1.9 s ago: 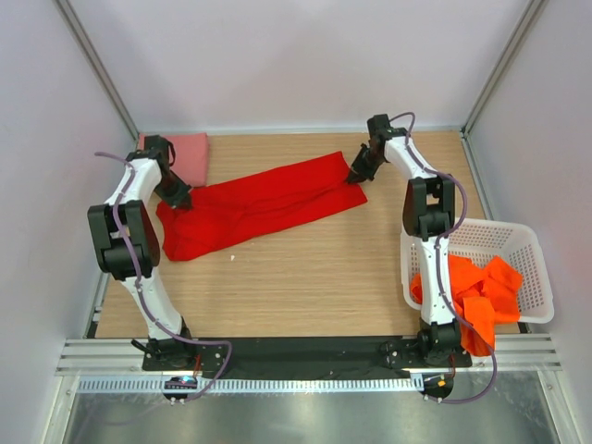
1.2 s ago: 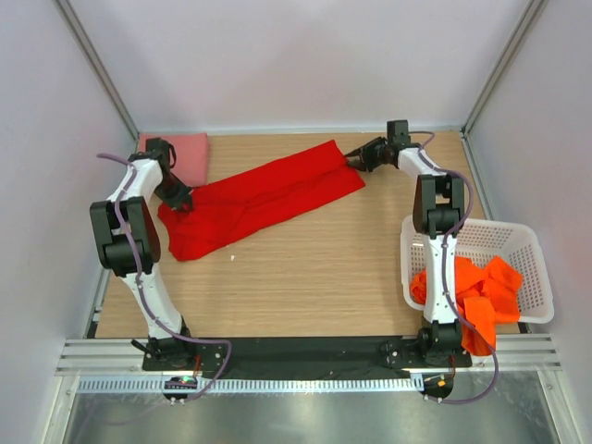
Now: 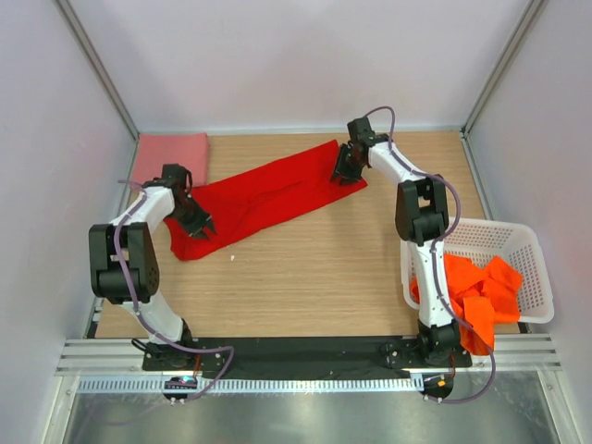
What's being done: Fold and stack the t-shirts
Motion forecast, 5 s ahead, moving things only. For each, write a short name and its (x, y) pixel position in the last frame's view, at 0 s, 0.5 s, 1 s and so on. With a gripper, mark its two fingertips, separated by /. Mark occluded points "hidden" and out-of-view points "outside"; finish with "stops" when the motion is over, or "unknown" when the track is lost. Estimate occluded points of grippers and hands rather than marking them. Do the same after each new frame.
red t-shirt: (262, 200) (269, 210) (274, 232) (273, 233) (273, 233) (274, 232) (274, 233) (276, 237) (275, 237) (276, 237) (285, 242)
robot's left gripper: (210, 237)/(214, 233) (203, 257)/(205, 254) (181, 252)/(188, 245) (211, 253)/(216, 247) (231, 240)/(234, 237) (229, 237)/(235, 232) (232, 237)/(240, 231) (228, 253)/(237, 247) (223, 230)/(236, 222) (225, 238)/(236, 230) (237, 235)/(249, 228)
robot's right gripper: (333, 181)/(341, 184) (342, 206)/(351, 209) (335, 263)/(346, 265) (334, 244)/(342, 245) (354, 239)/(360, 240) (366, 243)/(373, 244) (353, 256)/(362, 256) (364, 273)/(372, 273) (348, 234)/(360, 234) (352, 219)/(364, 220) (362, 238)/(375, 240)

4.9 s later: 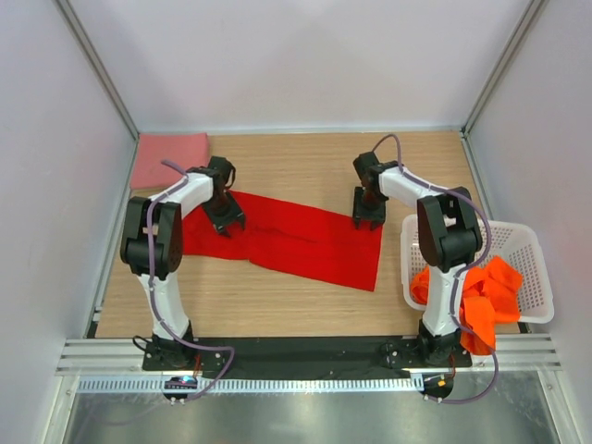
red t-shirt: (279, 240) (301, 248) (308, 248) (305, 245) (303, 243) stops
robot's left gripper: (232, 236)/(243, 229) (258, 234)/(270, 228) (283, 213)/(295, 209) (261, 204)/(278, 202) (272, 201)/(286, 194) (277, 188)/(290, 180) (261, 164)/(279, 154) (245, 227)/(260, 219) (255, 222)/(269, 214) (260, 219)/(270, 213) (262, 218)/(272, 212)
robot's right gripper: (359, 229)/(371, 230) (368, 267)/(382, 268) (356, 282)/(370, 284) (344, 271)/(358, 271) (342, 265)/(356, 265) (331, 282)/(341, 283) (315, 242)/(328, 242) (287, 205)/(295, 204) (280, 207)/(289, 206) (282, 208)/(288, 207) (291, 206)/(293, 205)

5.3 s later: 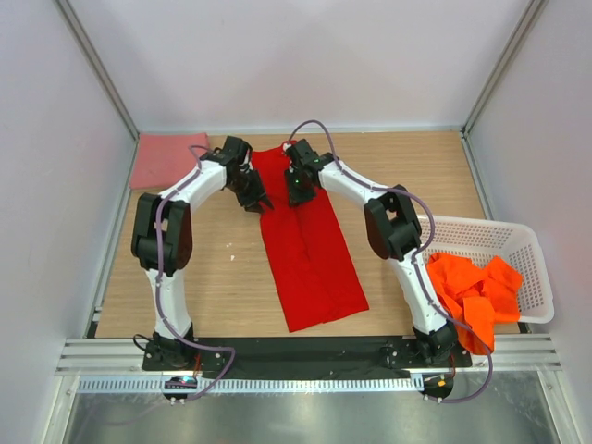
red t-shirt: (304, 239) (304, 238) (305, 237) (303, 233) (298, 230) stops
robot's left gripper: (266, 211)/(272, 208) (265, 196)/(269, 194) (264, 199)/(267, 197) (264, 191)/(267, 189) (258, 185)/(267, 179) (250, 230)/(266, 221) (258, 305)/(276, 294) (269, 321)/(283, 311) (271, 318)/(281, 311) (273, 317)/(278, 313) (269, 320)/(269, 320)
robot's right gripper: (291, 205)/(296, 204) (287, 205)/(297, 205) (270, 239)/(271, 239) (271, 256)/(271, 256) (268, 235)/(273, 236) (325, 245)/(336, 247) (347, 291)/(363, 292) (347, 293)/(361, 294) (348, 297)/(361, 299) (345, 302)/(357, 304) (353, 306)/(353, 306)

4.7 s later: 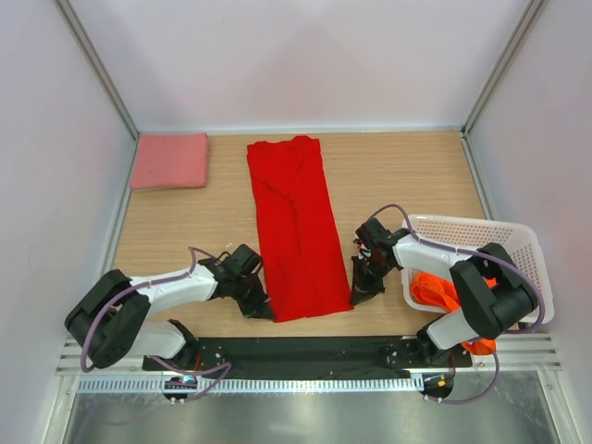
red t-shirt: (297, 230) (295, 222) (293, 214) (292, 203) (291, 199) stops
robot's left gripper: (274, 317)/(274, 317) (268, 320)/(268, 320) (263, 292)/(263, 292) (256, 228)/(256, 228) (257, 206)/(257, 206) (258, 208)/(258, 208) (257, 204)/(257, 204) (257, 203)/(257, 203) (243, 199)/(253, 190) (269, 203)/(271, 201) (274, 229)/(274, 229)
robot's right gripper: (351, 303)/(351, 303) (350, 309)/(350, 309) (342, 277)/(342, 277) (331, 218)/(331, 218) (325, 200)/(325, 200) (325, 200)/(325, 200) (325, 197)/(325, 197) (325, 197)/(325, 197) (328, 184)/(333, 187) (304, 206)/(307, 207) (323, 237)/(323, 237)

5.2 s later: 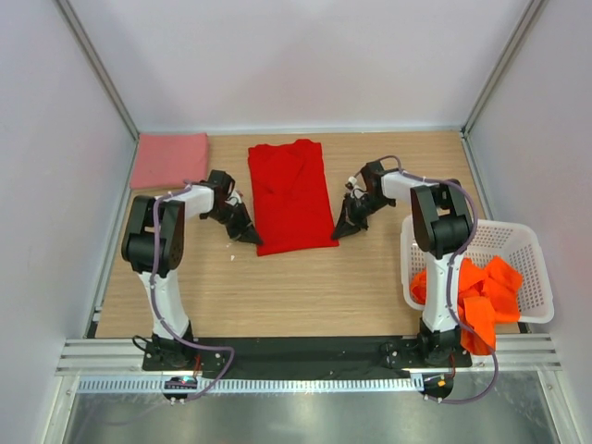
robot's left gripper: (262, 243)/(263, 243) (281, 228)/(281, 228) (282, 247)/(283, 247) (278, 248)/(279, 246) (276, 212)/(277, 211) (265, 215)/(267, 213) (249, 199)/(259, 190) (238, 271)/(251, 259) (245, 271)/(256, 260) (247, 269)/(256, 260) (249, 266)/(256, 259)
robot's right gripper: (333, 238)/(333, 238) (301, 237)/(301, 237) (314, 246)/(314, 246) (335, 243)/(335, 243) (301, 208)/(301, 208) (324, 203)/(324, 203) (337, 207)/(343, 211) (325, 260)/(337, 264) (323, 255)/(335, 260) (320, 255)/(329, 259) (321, 254)/(330, 259)

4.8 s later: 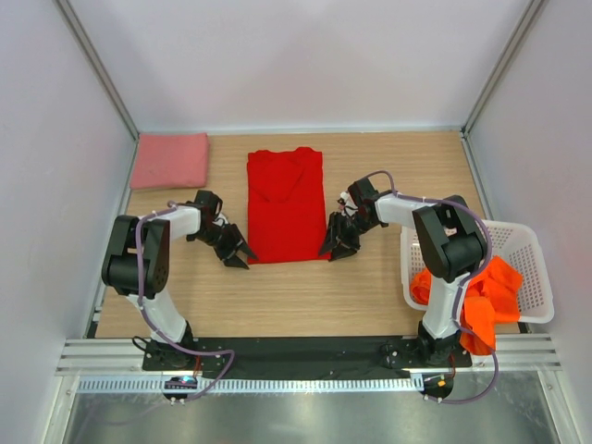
red t-shirt: (287, 205) (287, 205) (288, 214) (290, 224) (291, 228) (292, 229) (292, 232) (293, 235) (294, 247) (294, 249) (293, 237)
robot's left gripper: (249, 267)/(256, 259) (252, 265)/(255, 262) (257, 267)/(258, 267) (253, 284)/(253, 284) (246, 292)/(256, 283) (249, 292)/(259, 284) (255, 291)/(258, 288) (252, 291)/(252, 291) (251, 308)/(251, 308) (250, 301)/(250, 301) (255, 231)/(255, 231)
robot's right gripper: (320, 254)/(329, 259) (324, 256)/(329, 259) (328, 261)/(328, 261) (334, 278)/(334, 278) (333, 281)/(339, 283) (330, 279)/(338, 284) (330, 280)/(334, 282) (334, 284)/(334, 284) (340, 304)/(340, 304) (341, 299)/(341, 299) (334, 243)/(334, 243)

